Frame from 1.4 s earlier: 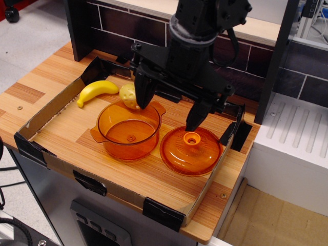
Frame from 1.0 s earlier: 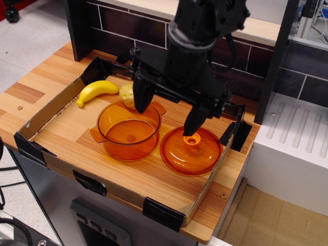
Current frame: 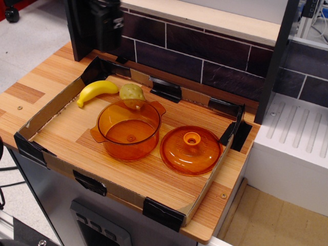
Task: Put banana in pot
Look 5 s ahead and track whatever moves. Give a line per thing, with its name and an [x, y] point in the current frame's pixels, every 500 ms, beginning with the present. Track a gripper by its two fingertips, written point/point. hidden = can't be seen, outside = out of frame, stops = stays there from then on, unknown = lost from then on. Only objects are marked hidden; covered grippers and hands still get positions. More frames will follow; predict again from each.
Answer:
yellow toy banana: [97, 91] [97, 91] [97, 91] [97, 91] [98, 93] [98, 91] [98, 75] [98, 58] [129, 84] [128, 106] [125, 127]
black robot gripper: [89, 41]/[108, 50] [86, 60]/[103, 69] [90, 83]/[107, 90] [95, 85]/[110, 95] [94, 89]/[106, 98] [92, 88]/[102, 98] [90, 72]/[102, 81] [89, 56]/[102, 65] [118, 81]/[132, 91] [118, 96]/[133, 109] [114, 95]/[135, 115]

